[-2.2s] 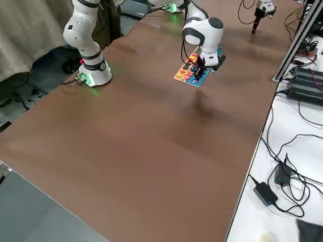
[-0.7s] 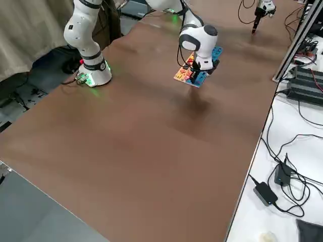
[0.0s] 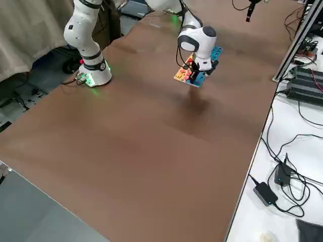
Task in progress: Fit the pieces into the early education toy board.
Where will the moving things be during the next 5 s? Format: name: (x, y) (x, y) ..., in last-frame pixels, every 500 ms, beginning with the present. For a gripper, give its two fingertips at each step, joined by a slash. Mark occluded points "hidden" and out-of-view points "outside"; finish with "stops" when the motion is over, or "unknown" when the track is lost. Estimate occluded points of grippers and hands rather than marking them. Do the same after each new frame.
small pink symbol piece: (248, 22) (232, 24) (217, 26) (207, 29) (203, 31) (203, 34) (204, 37) (204, 40) (204, 42) (204, 43) (204, 44)
right gripper: (247, 22)/(249, 21) (232, 24)/(233, 23) (217, 26)/(218, 25) (207, 29)/(208, 27) (202, 31)/(204, 29) (203, 34)/(204, 33) (203, 37)/(205, 36) (203, 40)/(205, 38) (203, 42)/(205, 40) (203, 43)/(205, 42) (203, 44)/(205, 43)

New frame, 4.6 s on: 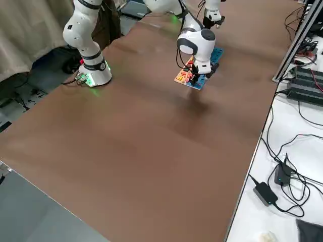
left gripper: (192, 85)/(194, 83) (192, 86)/(195, 82) (191, 87)/(195, 81) (192, 82)/(197, 76) (193, 77)/(200, 68) (182, 67)/(191, 57) (171, 57)/(182, 45) (167, 52)/(178, 40) (163, 47)/(175, 35) (160, 42)/(173, 30) (159, 38)/(172, 26)

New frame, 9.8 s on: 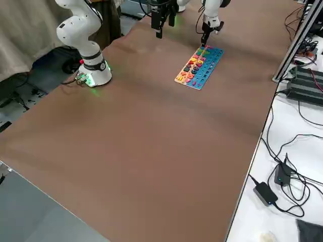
right gripper: (203, 47)/(204, 45) (203, 47)/(204, 45) (203, 47)/(204, 45) (203, 47)/(204, 45) (203, 47)/(204, 45) (203, 47)/(204, 45) (203, 47)/(204, 45) (203, 47)/(205, 44) (205, 45)/(207, 42) (207, 43)/(209, 40) (213, 37)/(215, 34)

